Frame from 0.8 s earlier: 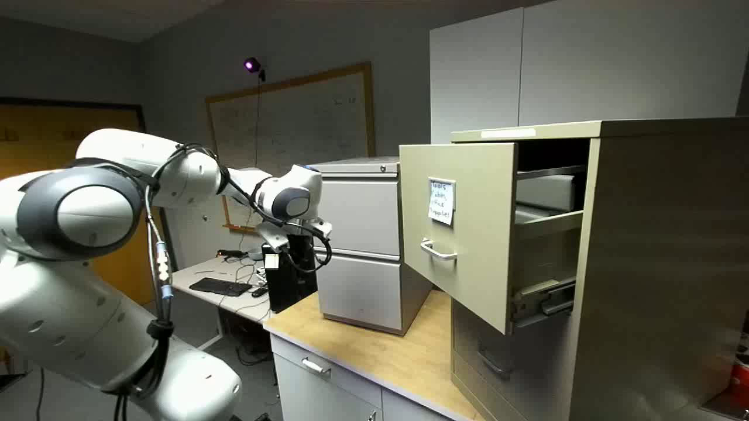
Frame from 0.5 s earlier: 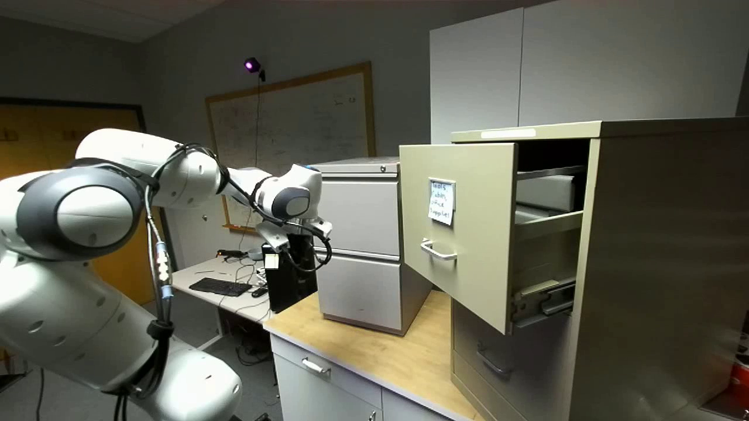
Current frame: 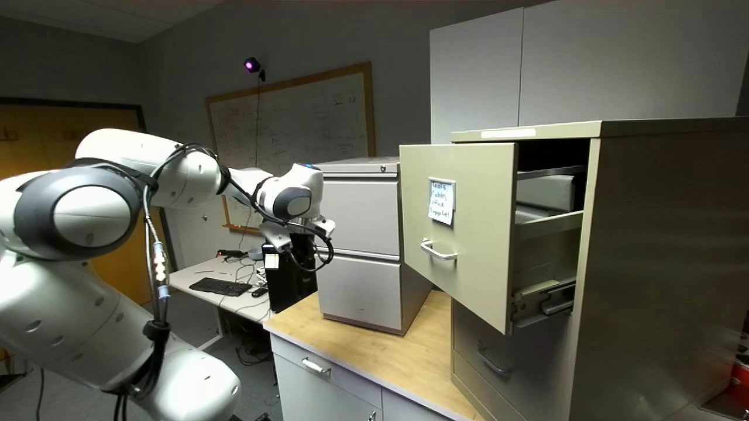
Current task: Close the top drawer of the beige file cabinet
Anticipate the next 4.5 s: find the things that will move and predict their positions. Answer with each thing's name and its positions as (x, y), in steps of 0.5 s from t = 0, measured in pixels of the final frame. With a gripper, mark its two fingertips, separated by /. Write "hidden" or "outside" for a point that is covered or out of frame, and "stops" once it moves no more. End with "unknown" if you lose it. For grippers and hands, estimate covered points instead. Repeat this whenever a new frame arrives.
beige file drawer with paper label: (487, 227) (487, 227) (487, 227) (487, 227) (487, 227) (487, 227) (488, 227) (496, 225) (506, 223) (514, 220)
gripper: (303, 286)/(290, 270) (327, 269)/(321, 259) (351, 258)/(351, 258) (374, 259)/(374, 258) (390, 231)/(390, 231) (401, 213)/(401, 213) (407, 203)/(407, 202) (417, 201)/(417, 201) (437, 199)/(437, 198) (449, 197)/(449, 197)

